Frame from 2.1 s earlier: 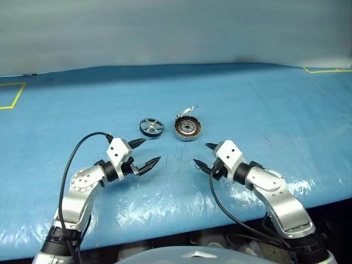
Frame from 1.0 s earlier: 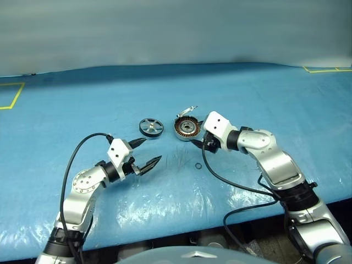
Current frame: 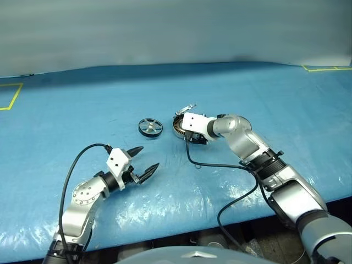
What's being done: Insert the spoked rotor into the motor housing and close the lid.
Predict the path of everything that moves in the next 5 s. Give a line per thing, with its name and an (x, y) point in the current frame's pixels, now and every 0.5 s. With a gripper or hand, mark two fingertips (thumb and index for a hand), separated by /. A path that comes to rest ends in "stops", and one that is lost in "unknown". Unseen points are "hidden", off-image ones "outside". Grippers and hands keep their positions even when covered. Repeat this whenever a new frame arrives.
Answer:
motor housing with copper coils: (186, 127) (186, 127) (186, 127) (184, 133) (177, 151) stops
round finned metal lid: (185, 110) (184, 109) (185, 110) (184, 115) (178, 132) (176, 134) (174, 139) (176, 139) (176, 137) (176, 132) (175, 127)
left gripper: (144, 147)/(159, 163) (145, 148)/(161, 164) (146, 147)/(161, 164) (147, 147)/(163, 163) (149, 148)/(164, 165) (149, 148)/(165, 165) (150, 151)/(165, 168) (162, 153)/(175, 173) (166, 153)/(177, 174) stops
right gripper: (189, 118)/(185, 137) (187, 118)/(184, 137) (187, 119)/(184, 138) (185, 124)/(181, 143) (179, 141)/(173, 163) (177, 143)/(170, 166) (179, 144)/(171, 171) (186, 148)/(178, 161) (179, 142)/(178, 144) (168, 130)/(167, 132) (173, 120)/(172, 123)

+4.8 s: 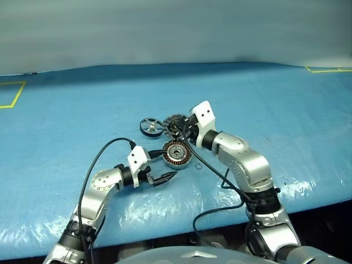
small metal ring washer: (199, 166) (199, 166) (199, 166) (199, 166) (199, 164) (201, 161) (202, 158) (193, 149) (182, 150) (175, 150) (175, 150)
left gripper: (167, 151)/(178, 172) (167, 151)/(178, 171) (159, 155)/(170, 176) (156, 158)/(166, 180) stops
right gripper: (175, 122)/(174, 124) (169, 118)/(168, 121) (185, 136)/(184, 138) (203, 151)/(195, 157) (205, 154)/(194, 164) (205, 154)/(196, 161) (204, 153)/(198, 159) (194, 146)/(189, 151) (183, 147)/(179, 152) (176, 147)/(172, 152) (176, 146)/(172, 152)

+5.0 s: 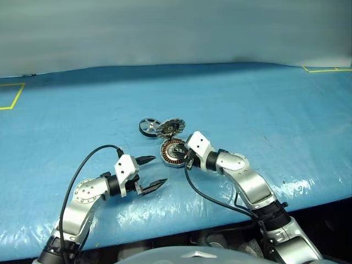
left gripper: (156, 157)/(168, 179) (156, 157)/(167, 178) (157, 156)/(168, 177) (156, 157)/(167, 178) (156, 158)/(167, 179) (156, 158)/(167, 180) (156, 158)/(167, 180) (156, 158)/(167, 179) (155, 154)/(167, 175) (145, 133)/(158, 151) (147, 107)/(157, 126)
right gripper: (176, 146)/(172, 152) (179, 144)/(172, 156) (174, 146)/(172, 149) (174, 144)/(172, 147) (174, 143)/(172, 146) (174, 142)/(172, 145) (172, 145)/(170, 148) (174, 143)/(172, 146) (174, 144)/(173, 146) (183, 151)/(182, 153) (190, 155)/(188, 157)

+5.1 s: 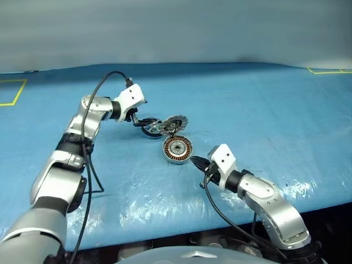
spoked rotor: (152, 128) (151, 128) (150, 127) (150, 127) (149, 127) (149, 127) (147, 128) (141, 136) (145, 146) (170, 143) (174, 143)
left gripper: (147, 102)/(157, 120) (151, 112)/(154, 130) (150, 112)/(152, 131) (148, 113)/(150, 131) (149, 116)/(151, 132) (150, 119)/(151, 134) (150, 120)/(151, 131) (144, 128)/(146, 138) (148, 139)/(149, 149) (170, 136)/(172, 146) (174, 136)/(176, 147)
right gripper: (191, 156)/(190, 158) (197, 152)/(196, 153) (190, 153)/(189, 155) (188, 155)/(187, 158) (187, 157)/(186, 159) stops

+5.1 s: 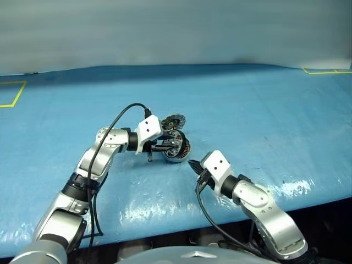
left gripper: (174, 136)/(176, 147) (172, 134)/(174, 146) (169, 135)/(171, 151) (163, 134)/(167, 151) (156, 148)/(164, 162) stops
right gripper: (188, 160)/(187, 162) (187, 160)/(186, 162) (190, 158)/(189, 159) (197, 145)/(196, 150) (181, 130)/(180, 147) (180, 133)/(178, 145) (182, 135)/(179, 147) (184, 138)/(180, 148) (181, 138)/(178, 149) (181, 138)/(177, 149) (183, 141)/(178, 151)
hand on the left: outside outside outside outside outside outside outside outside (338, 221)/(331, 220) (335, 222)/(328, 224) (335, 222)/(330, 227)

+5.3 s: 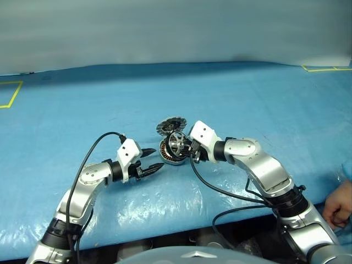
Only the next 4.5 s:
right gripper: (184, 142)/(179, 152) (183, 138)/(178, 152) (192, 151)/(188, 158) (197, 156)/(193, 160) (199, 157)/(195, 161) stops
hand on the left: (335, 222)/(332, 228) (336, 220)/(333, 226) (235, 150)/(231, 153) (193, 142)/(181, 145) (182, 150)/(163, 152) stops
hand on the right: outside outside outside outside (257, 130)/(249, 133) (218, 129)/(203, 133) (200, 133)/(188, 139) (171, 154)/(160, 159) (177, 160)/(165, 160) (177, 158)/(164, 160)

